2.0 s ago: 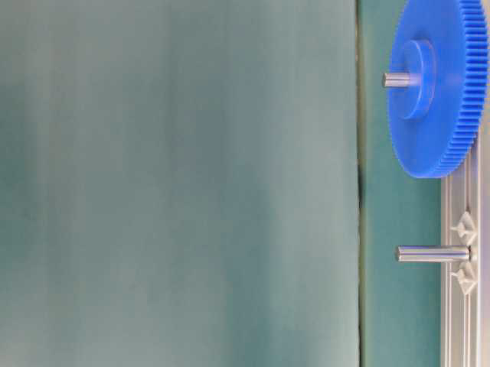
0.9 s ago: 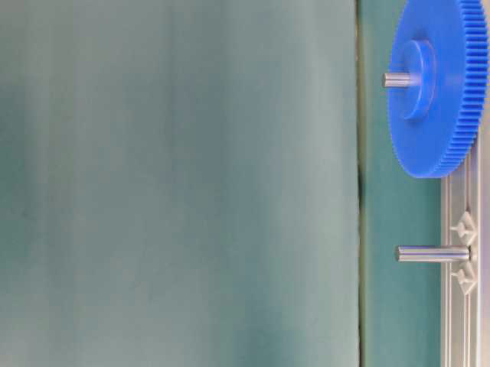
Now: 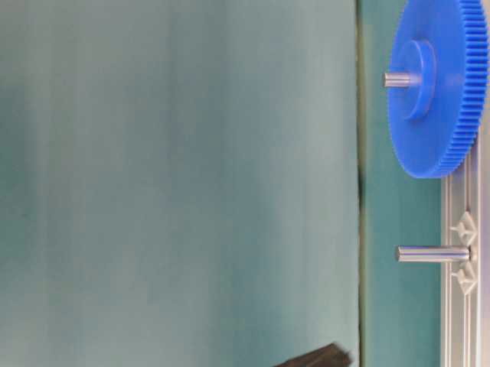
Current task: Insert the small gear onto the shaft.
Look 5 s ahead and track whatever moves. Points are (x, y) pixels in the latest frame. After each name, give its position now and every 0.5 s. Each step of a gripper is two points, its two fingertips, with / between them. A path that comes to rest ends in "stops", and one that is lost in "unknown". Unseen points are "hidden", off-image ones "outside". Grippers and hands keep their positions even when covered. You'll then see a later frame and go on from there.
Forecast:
black robot gripper: (351, 359)/(339, 347) (430, 319)/(419, 305) outside outside outside outside outside outside outside outside outside

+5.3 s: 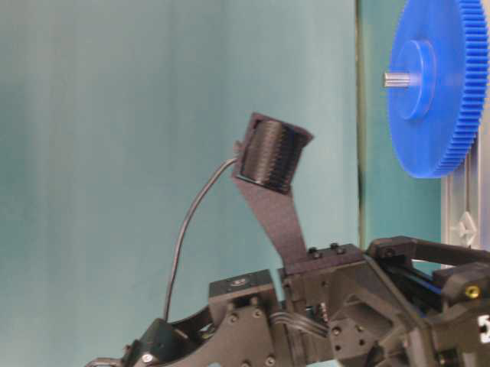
small blue gear: hidden hidden hidden hidden hidden hidden (488, 279) (463, 288) (421, 297) (384, 290) (371, 278)
black robot gripper: outside outside outside outside outside outside outside outside (417, 313)/(397, 291) (379, 298)/(364, 277) (366, 282)/(353, 263)

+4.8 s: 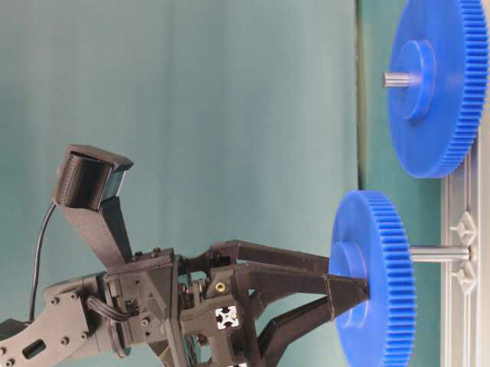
small blue gear: (373, 284) (368, 269) (382, 265) (393, 259) (399, 256) (400, 256) (400, 258) (400, 258) (411, 257) (423, 256) (433, 255)
black robot gripper: (368, 289)/(354, 269) (364, 272)/(351, 255) (379, 267)/(366, 251) (391, 260)/(377, 246) (397, 256)/(383, 243) (398, 256)/(384, 243) (397, 259)/(384, 245) (397, 258)/(384, 245) (384, 259)/(366, 245) (371, 260)/(348, 246) (355, 259)/(328, 245)

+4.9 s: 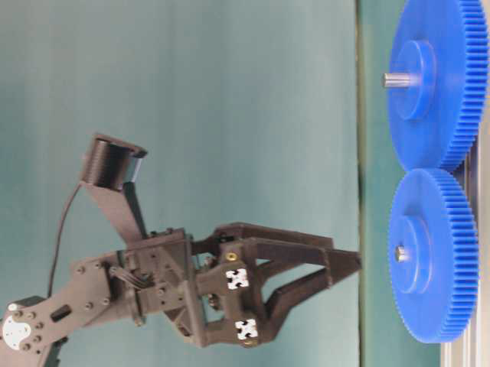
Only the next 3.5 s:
black robot gripper: (361, 261)/(333, 246) (332, 256)/(308, 243) (313, 257)/(292, 242) (301, 258)/(281, 242) (296, 258)/(276, 242) stops

